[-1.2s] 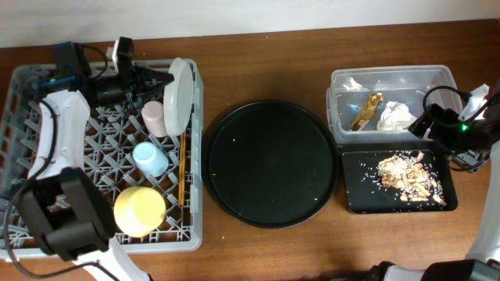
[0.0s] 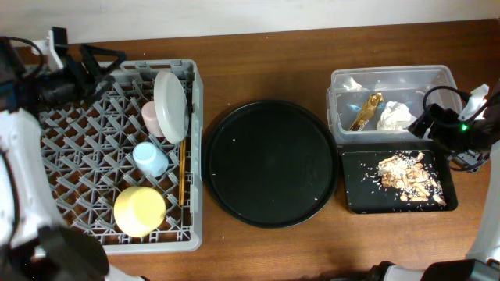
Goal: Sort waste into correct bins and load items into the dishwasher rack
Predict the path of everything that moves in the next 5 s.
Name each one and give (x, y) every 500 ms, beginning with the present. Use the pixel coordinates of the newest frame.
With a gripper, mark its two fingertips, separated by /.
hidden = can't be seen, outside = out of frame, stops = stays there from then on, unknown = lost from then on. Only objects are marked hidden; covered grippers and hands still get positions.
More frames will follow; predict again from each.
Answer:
left gripper: (82, 45)/(124, 55) (74, 61)/(101, 76) (72, 64)/(97, 80) (72, 64)/(97, 80) (72, 64)/(97, 80) (72, 64)/(97, 80) (72, 64)/(97, 80) (72, 64)/(97, 80) (72, 64)/(97, 80) (76, 64)/(101, 79) (97, 81)/(125, 95)
right gripper: (412, 131)/(416, 123) (412, 131)/(416, 123) (355, 145)/(365, 134) (345, 168)/(376, 148) (351, 192)/(406, 162) (337, 176)/(386, 158) (330, 175)/(376, 161) (350, 167)/(398, 161) (364, 162)/(411, 166) stops

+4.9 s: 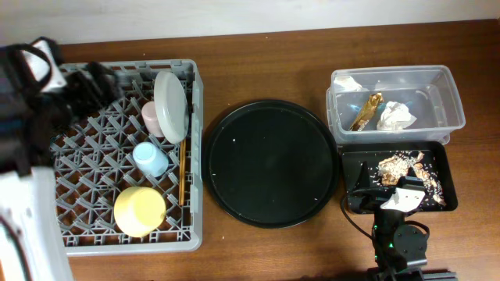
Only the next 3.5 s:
left gripper: (92, 63)/(116, 78) (116, 150)/(161, 164) (120, 169)/(168, 178) (120, 172)/(166, 173) (132, 180)/(178, 180) stops

